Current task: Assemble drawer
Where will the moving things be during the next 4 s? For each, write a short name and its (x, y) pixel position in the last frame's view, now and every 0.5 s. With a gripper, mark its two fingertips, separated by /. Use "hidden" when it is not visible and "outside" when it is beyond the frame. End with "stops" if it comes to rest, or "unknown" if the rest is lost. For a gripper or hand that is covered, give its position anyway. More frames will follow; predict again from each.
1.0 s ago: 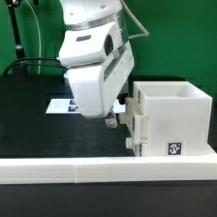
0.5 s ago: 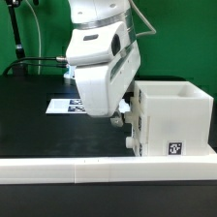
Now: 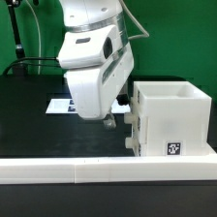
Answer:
white drawer with round knob: (168, 119) (169, 119) (173, 118) (171, 119) stops
gripper: (114, 125)/(124, 106) (112, 125)/(119, 106) (124, 125)/(130, 106) (105, 106)/(115, 90) (100, 82)/(115, 72) (97, 83)/(114, 73) (108, 78)/(132, 72) (113, 78)/(138, 73) (113, 78)/(138, 73)

